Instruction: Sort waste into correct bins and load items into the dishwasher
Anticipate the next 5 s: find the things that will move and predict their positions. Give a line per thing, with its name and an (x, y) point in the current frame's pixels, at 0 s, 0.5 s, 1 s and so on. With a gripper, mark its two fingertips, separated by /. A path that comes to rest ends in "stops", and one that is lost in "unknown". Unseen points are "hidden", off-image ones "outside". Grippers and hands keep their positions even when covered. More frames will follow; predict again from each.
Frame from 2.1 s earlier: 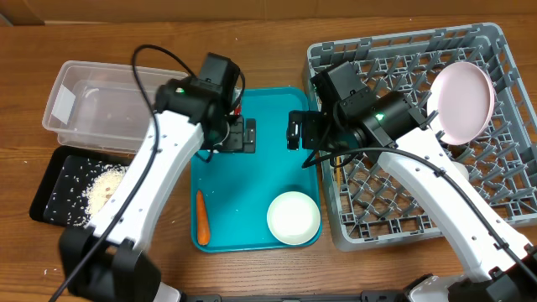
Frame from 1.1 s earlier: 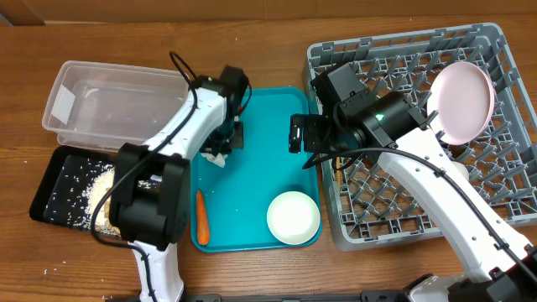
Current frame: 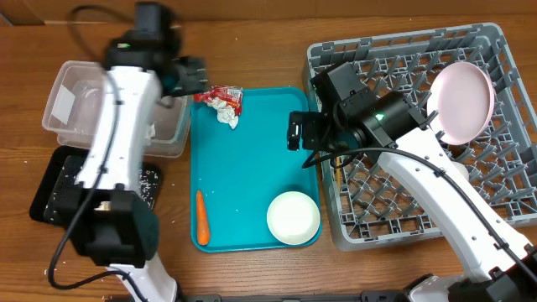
crumpled white tissue: (224, 112) (224, 112) (237, 133) (224, 146) (225, 146) (226, 147) (225, 151) (215, 154) (174, 138) (149, 129) (149, 131)
red snack wrapper: (217, 96) (217, 96) hidden hidden hidden (120, 126) stops
robot's left gripper: (176, 85)/(211, 81) (218, 93)/(252, 98) (229, 126)/(229, 126) (201, 99)/(201, 99) (148, 117)/(175, 110) (207, 110)/(241, 113) (217, 146)/(240, 150) (224, 150)/(225, 150) (175, 116)/(176, 116) (148, 123)/(148, 123) (149, 124)/(149, 124)

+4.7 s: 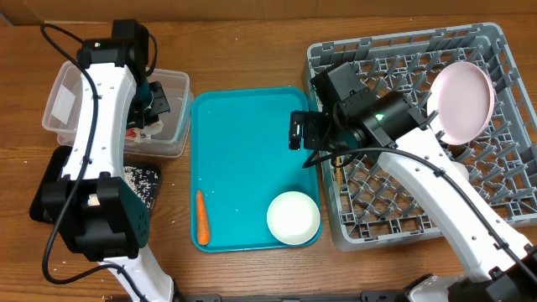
white bowl: (294, 218) (294, 218) (294, 218) (294, 218) (294, 218) (294, 218) (294, 218) (281, 202) (277, 176) (280, 152) (325, 133)
robot's left gripper: (148, 123)/(148, 123) (149, 127)/(150, 126) (146, 111)/(148, 111) (135, 112)/(164, 103) (221, 137)/(251, 142) (253, 192)/(276, 198) (257, 214)/(276, 222) (255, 195)/(255, 195) (248, 165)/(248, 165) (249, 152)/(250, 152) (219, 151)/(254, 156)
robot's right gripper: (292, 136)/(336, 139) (291, 134)/(335, 137) (294, 139)/(338, 142) (294, 140)/(338, 142) (322, 134)/(367, 143) (369, 122)/(412, 141) (372, 121)/(415, 140) (354, 123)/(396, 138) (279, 146)/(320, 143) (290, 144)/(312, 143) (355, 131)/(355, 131)

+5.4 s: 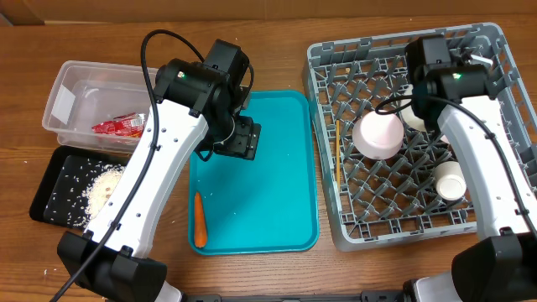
white bowl: (422, 107) hidden hidden hidden (418, 60) (419, 60) (409, 66) (398, 73) (391, 81) (391, 81) (386, 81)
robot's left gripper: (216, 148)/(252, 153) (217, 141)/(256, 146) (216, 140)/(257, 146) (215, 137)/(258, 144) (214, 134)/(259, 140) (213, 136)/(258, 142) (213, 135)/(259, 141) (212, 137)/(257, 144) (212, 137)/(257, 144) (211, 137)/(254, 143) (195, 128)/(241, 129)
robot's right gripper: (462, 116)/(463, 116) (470, 122)/(470, 122) (469, 110)/(469, 110) (437, 71)/(438, 71) (430, 70)/(430, 70) (439, 63)/(439, 62) (439, 67)/(439, 66) (393, 69)/(412, 61) (369, 63)/(400, 51) (349, 97)/(383, 81) (285, 138)/(323, 127)

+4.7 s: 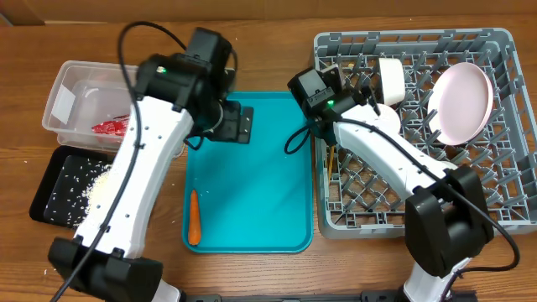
white bowl: (391, 81) (383, 81) (381, 81) (380, 81) (375, 81) stops
robot's left gripper: (202, 131)/(245, 133) (195, 128)/(242, 128) (195, 128)/(242, 129) (198, 130)/(242, 131) (191, 121)/(239, 122) (193, 110)/(240, 111) (192, 110)/(240, 111) (192, 110)/(240, 111) (195, 110)/(242, 110) (193, 173)/(237, 165) (187, 221)/(219, 208)
robot's right gripper: (332, 120)/(369, 105) (266, 152)/(302, 143) (256, 158)/(290, 150) (256, 159)/(289, 153) (254, 154)/(286, 148) (256, 152)/(290, 145) (281, 143)/(316, 142) (281, 143)/(316, 141) (277, 134)/(312, 131) stops

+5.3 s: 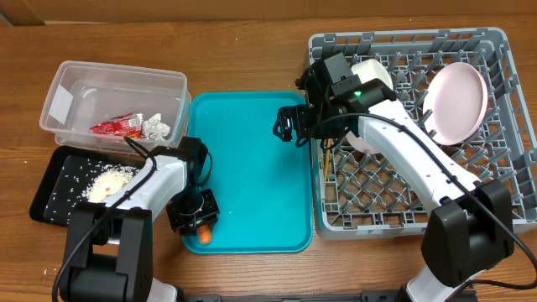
orange carrot: (200, 218) (180, 202) (118, 197) (107, 207) (107, 209) hidden hidden hidden hidden hidden hidden
robot's left gripper: (196, 234)/(209, 229) (180, 214)/(187, 210) (109, 206)/(114, 198) (92, 214)/(108, 191) (144, 119)/(188, 108) (171, 110)/(224, 108) stops
robot's right gripper: (276, 132)/(311, 129) (276, 132)/(311, 129) (276, 132)/(311, 129) (276, 132)/(311, 129) (276, 132)/(311, 129) (275, 132)/(310, 129) (275, 133)/(316, 120) (364, 50)/(418, 52) (433, 112)/(486, 120) (404, 179)/(447, 183) (386, 173)/(425, 172)

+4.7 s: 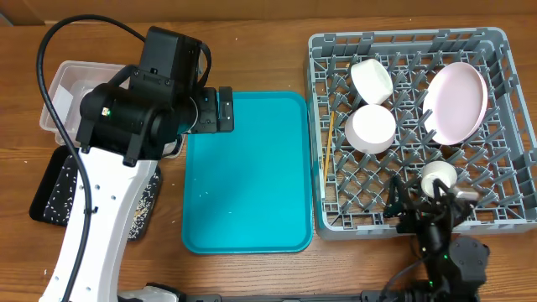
robot's left gripper: (173, 110)/(226, 108) (173, 110)/(226, 108) (173, 110)/(226, 108) (173, 110)/(226, 108) (180, 72)/(234, 72) (162, 137)/(211, 137) (155, 182)/(196, 177) (162, 186)/(199, 180) stops
robot's right gripper: (393, 177)/(434, 180) (385, 173)/(424, 173) stops

